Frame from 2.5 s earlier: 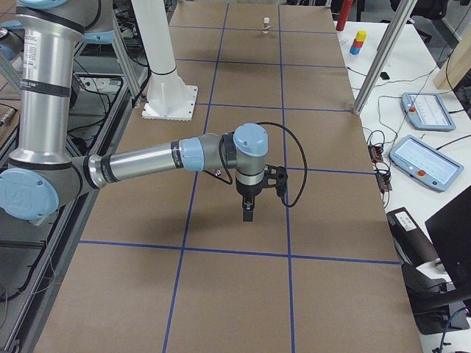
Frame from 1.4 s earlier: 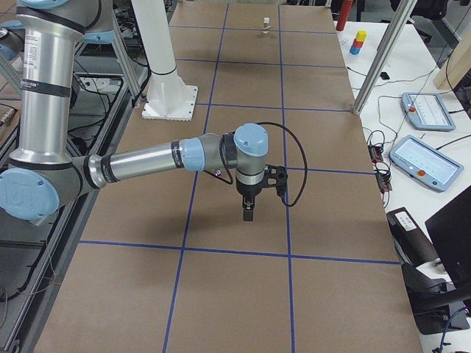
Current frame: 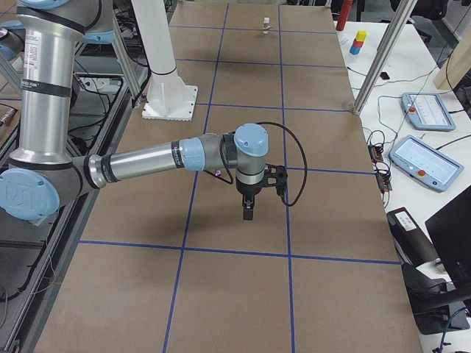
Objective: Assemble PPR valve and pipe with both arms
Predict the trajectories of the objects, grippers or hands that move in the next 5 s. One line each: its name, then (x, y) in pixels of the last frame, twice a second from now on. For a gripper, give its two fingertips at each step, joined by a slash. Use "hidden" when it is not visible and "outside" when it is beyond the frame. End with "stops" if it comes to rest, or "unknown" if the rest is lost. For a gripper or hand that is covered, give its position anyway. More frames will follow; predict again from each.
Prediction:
white PPR valve: (266, 26) (266, 26) (266, 26) (266, 26) (266, 26) (266, 26) (266, 27) (267, 32) (267, 37) (266, 48) (260, 71)
robot's left gripper: outside outside/(249, 1) (255, 6)/(252, 12) (258, 10)/(254, 17) (260, 12)/(257, 18) (260, 14)/(257, 20) (259, 16)/(257, 21) (259, 18)/(257, 21) (262, 18)/(261, 20) (258, 41)/(258, 43) (255, 65)/(255, 68)
robot's right gripper: (248, 194)/(248, 217) (248, 194)/(248, 217) (248, 194)/(248, 217) (248, 194)/(248, 217) (248, 194)/(248, 217) (248, 194)/(248, 217) (248, 194)/(248, 217) (248, 193)/(248, 217) (250, 191)/(251, 215) (255, 193)/(258, 217) (253, 190)/(257, 213)

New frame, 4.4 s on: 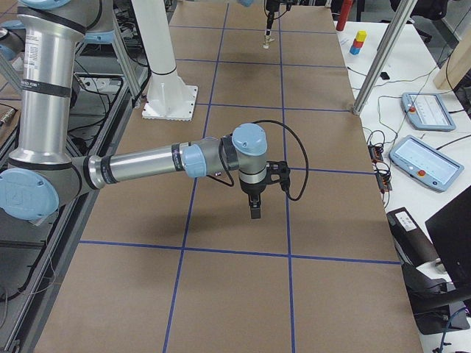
white PPR valve: (267, 41) (260, 67) (259, 80) (259, 90) (258, 99) stops
robot's left gripper: (260, 32)/(260, 35) (254, 59)/(254, 62) (258, 82)/(258, 86) (255, 90)/(255, 95) (254, 91)/(254, 95) (254, 92)/(254, 96) (253, 92)/(253, 96) (252, 93)/(252, 97) (252, 92)/(253, 97) (253, 86)/(253, 96) (250, 68)/(250, 76)
robot's right gripper: (254, 192)/(256, 216) (253, 191)/(258, 214) (249, 186)/(253, 210) (247, 184)/(251, 207) (247, 183)/(252, 207) (248, 183)/(252, 206) (248, 182)/(252, 205) (249, 183)/(252, 206) (249, 183)/(253, 206) (249, 182)/(252, 205) (249, 171)/(248, 191)

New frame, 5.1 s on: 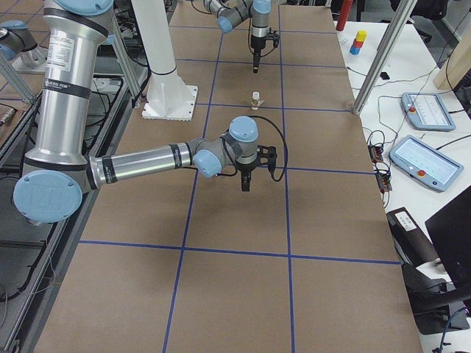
small metal pipe fitting: hidden hidden (218, 172) (218, 172) (218, 172) (218, 172) (218, 172) (230, 148) (242, 123) (254, 98) (256, 93)
robot's left gripper: (250, 65)/(250, 74) (251, 50)/(250, 58) (252, 47)/(250, 55) (252, 46)/(250, 54) (252, 46)/(250, 54) (252, 46)/(250, 54) (252, 46)/(250, 54) (251, 45)/(250, 53) (251, 38)/(248, 46) (252, 35)/(249, 43) (253, 33)/(249, 41)
robot's right gripper: (248, 168)/(247, 189) (234, 154)/(232, 171) (224, 152)/(222, 167) (221, 156)/(218, 170) (220, 161)/(217, 173) (219, 165)/(217, 174) (219, 167)/(218, 172) (225, 156)/(224, 161) (248, 116)/(247, 120) (258, 92)/(257, 96) (261, 83)/(259, 86)

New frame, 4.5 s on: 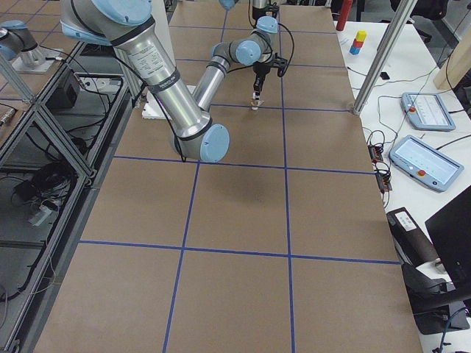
small metal pipe fitting: (255, 97) (256, 93) stops
robot's right gripper: (259, 92)/(257, 96) (261, 83)/(259, 86) (261, 83)/(260, 86) (259, 84)/(257, 87) (258, 86)/(256, 89) stops

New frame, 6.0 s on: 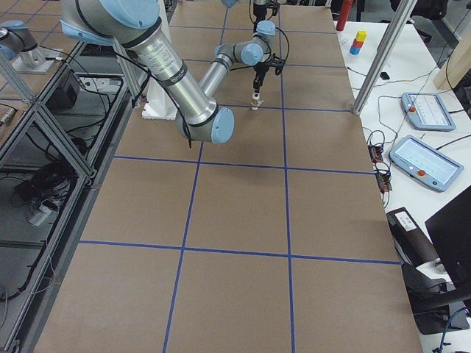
robot's left gripper: (253, 30)/(250, 38) (253, 30)/(250, 38) (254, 25)/(250, 33) (254, 15)/(249, 23) outside/(250, 8) outside outside outside outside outside outside
robot's right gripper: (259, 88)/(257, 92) (260, 84)/(257, 92) (261, 85)/(256, 98) (257, 106)/(253, 121) (255, 137)/(255, 152) (255, 171)/(256, 191) (251, 184)/(251, 206) (249, 192)/(250, 214) (246, 195)/(248, 218) (244, 197)/(246, 220) (244, 197)/(245, 221)

